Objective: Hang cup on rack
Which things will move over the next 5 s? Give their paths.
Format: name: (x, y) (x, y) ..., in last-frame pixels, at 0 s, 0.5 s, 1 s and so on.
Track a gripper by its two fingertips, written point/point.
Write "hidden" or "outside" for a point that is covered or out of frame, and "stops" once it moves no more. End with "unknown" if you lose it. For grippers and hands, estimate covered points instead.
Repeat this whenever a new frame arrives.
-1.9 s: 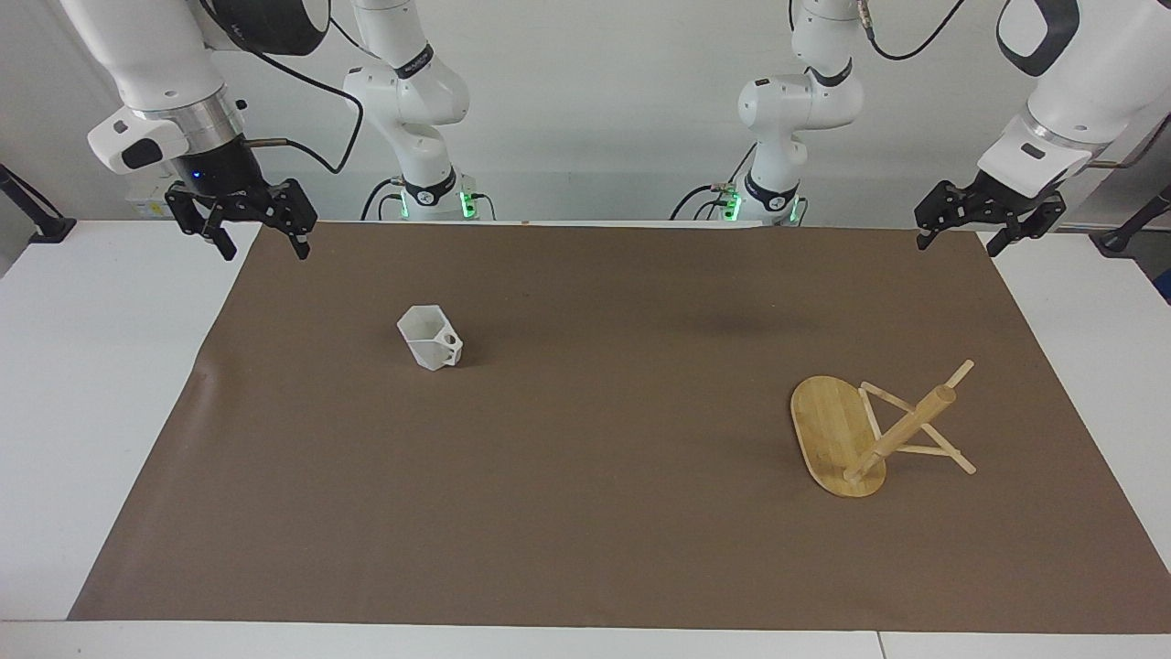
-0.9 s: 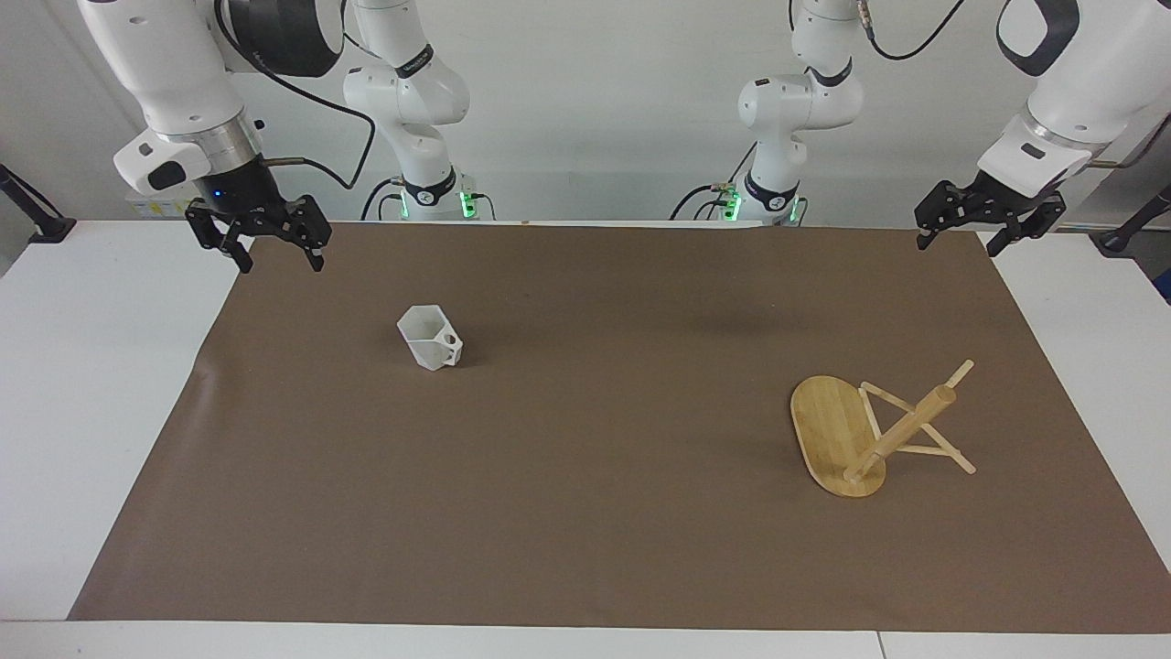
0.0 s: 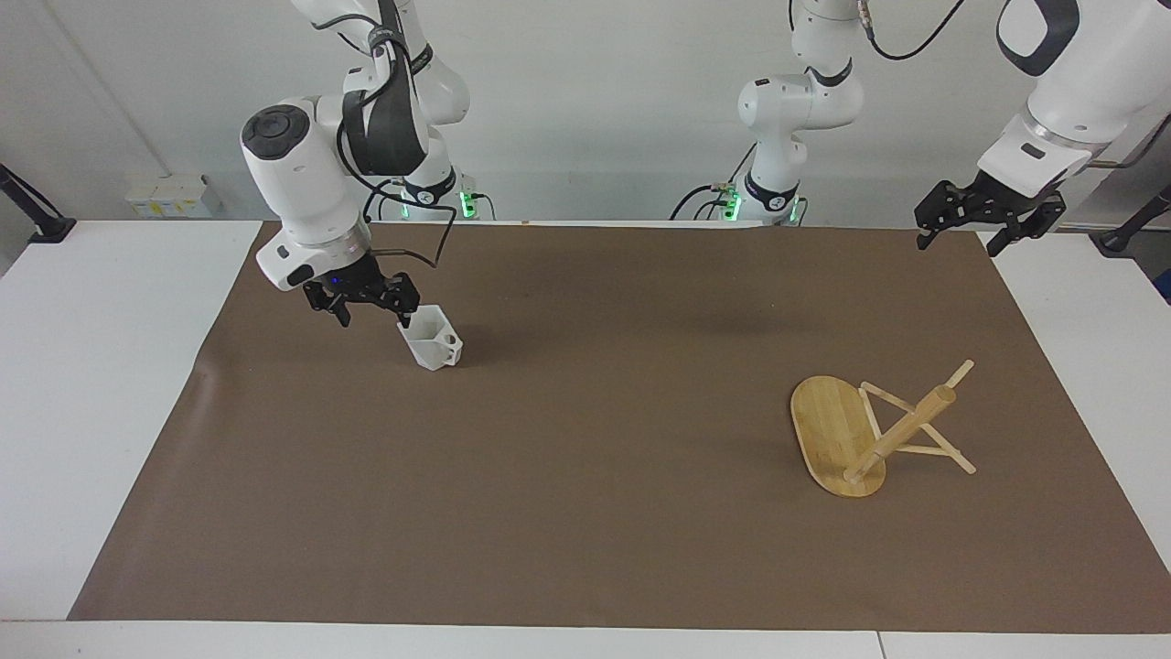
white hexagonal cup: (430, 337) (430, 337) (430, 337) (430, 337) (430, 337) (430, 337) (430, 337) (430, 338) (428, 342) (419, 324) (465, 284)
robot's left gripper: (925, 243)/(991, 249) (925, 243)/(991, 249) (925, 243)/(991, 249) (925, 243)/(991, 249) (925, 243)/(991, 249) (920, 242)/(986, 249) (913, 236)/(979, 243) (903, 237)/(967, 246) (888, 234)/(951, 251) (876, 226)/(934, 257) (856, 231)/(905, 275)
robot's right gripper: (350, 323)/(406, 324) (363, 316)/(414, 321) (369, 305)/(416, 315) (368, 300)/(410, 319) (372, 302)/(409, 326) (379, 304)/(416, 328) (391, 313)/(412, 326) (410, 321)/(411, 321) (406, 324)/(408, 325) (383, 310)/(385, 310) (423, 275)/(425, 274)

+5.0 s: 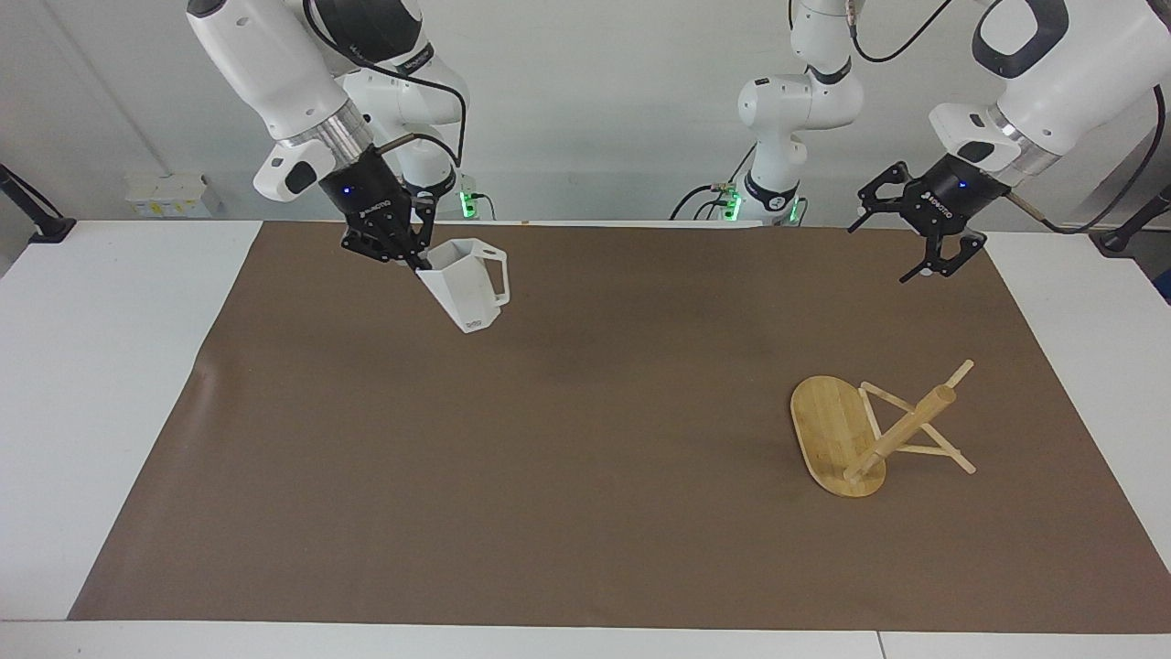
white hexagonal cup: (465, 284) (545, 252) (647, 259) (669, 267) (687, 276) (694, 277) (699, 266) stops
robot's left gripper: (856, 231)/(905, 275) (843, 238)/(884, 286) (817, 243)/(854, 291) (757, 245)/(785, 292) (734, 258)/(755, 306) (734, 278)/(754, 324) (727, 286)/(747, 333) (713, 270)/(728, 320) (714, 267)/(730, 317) (712, 259)/(727, 311) (708, 252)/(722, 304)
robot's right gripper: (423, 275)/(425, 274) (505, 245)/(507, 244) (605, 260)/(606, 259) (630, 270)/(632, 268) (649, 277)/(651, 276) (654, 277)/(655, 276) (660, 265)/(661, 264) stops

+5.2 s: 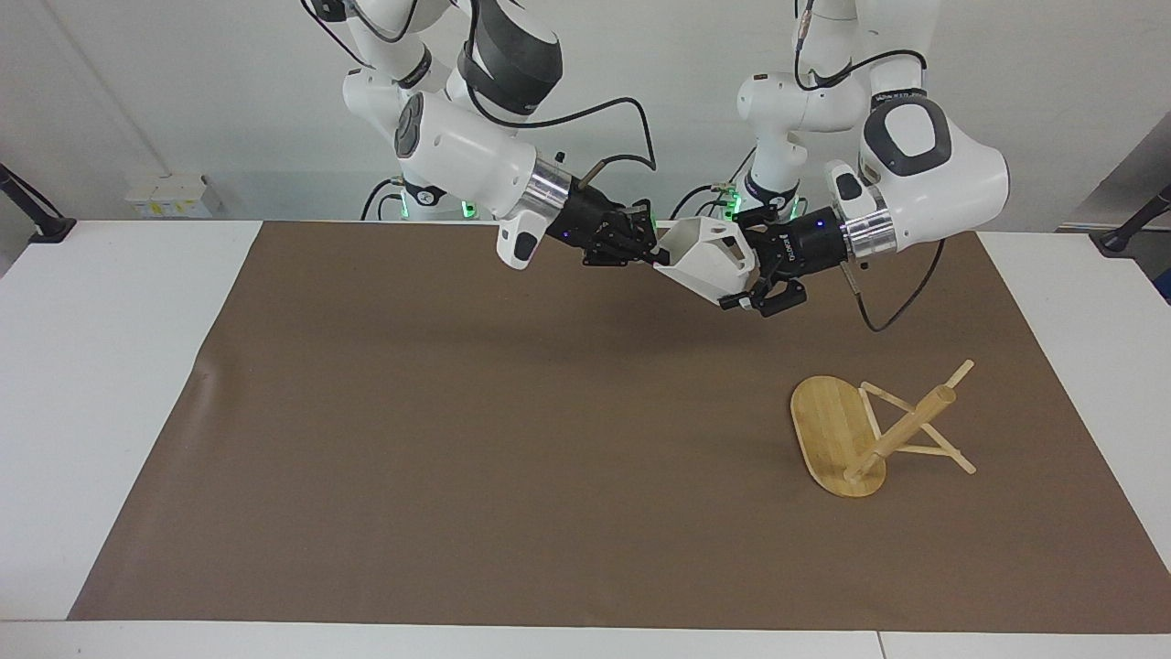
white hexagonal cup: (704, 260) (704, 258) (704, 258) (704, 258) (704, 258) (708, 268) (734, 314) (745, 341) (759, 374) (775, 387) (787, 395)
robot's left gripper: (708, 251)/(722, 304) (707, 257)/(719, 300) (707, 257)/(718, 299) (707, 257)/(718, 299) (708, 259)/(720, 301) (715, 273)/(730, 315) (739, 307)/(762, 347) (745, 337)/(777, 371) (753, 347)/(792, 374) (767, 362)/(810, 387) (796, 375)/(841, 395)
robot's right gripper: (665, 261)/(667, 260) (665, 261)/(666, 260) (661, 263)/(672, 256) (639, 269)/(683, 239) (596, 277)/(649, 244) (447, 333)/(508, 312) (290, 307)/(358, 298) (256, 291)/(327, 290) (268, 270)/(340, 269) (274, 251)/(345, 250) (240, 251)/(311, 252)

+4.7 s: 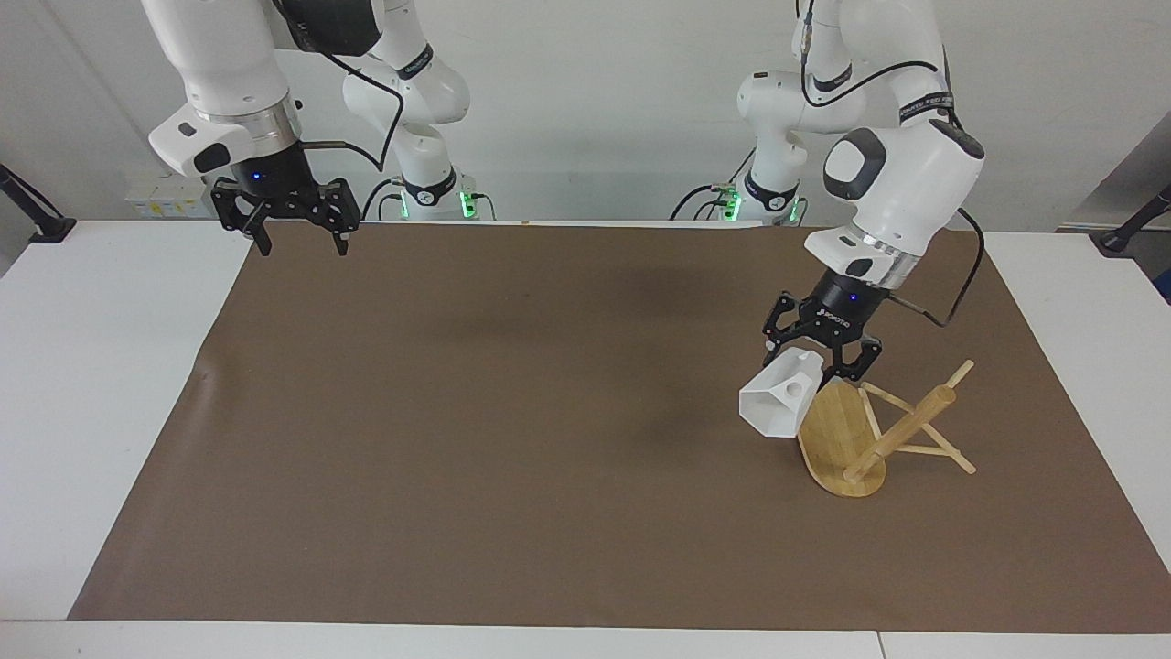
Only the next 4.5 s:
white hexagonal cup: (781, 394) (790, 395) (836, 404) (859, 406) (874, 406) (875, 406) (876, 434) stops
robot's left gripper: (773, 368)/(817, 391) (805, 378)/(850, 396) (820, 379)/(863, 391) (825, 382)/(862, 387) (837, 384)/(872, 386) (832, 381)/(873, 382) (830, 360)/(876, 363) (851, 292)/(911, 295) (883, 265)/(951, 267) (878, 265)/(944, 268)
robot's right gripper: (265, 250)/(336, 251) (232, 251)/(303, 252) (228, 249)/(298, 252) (223, 249)/(292, 252) (224, 250)/(293, 253) (227, 250)/(296, 253) (242, 253)/(308, 252) stops

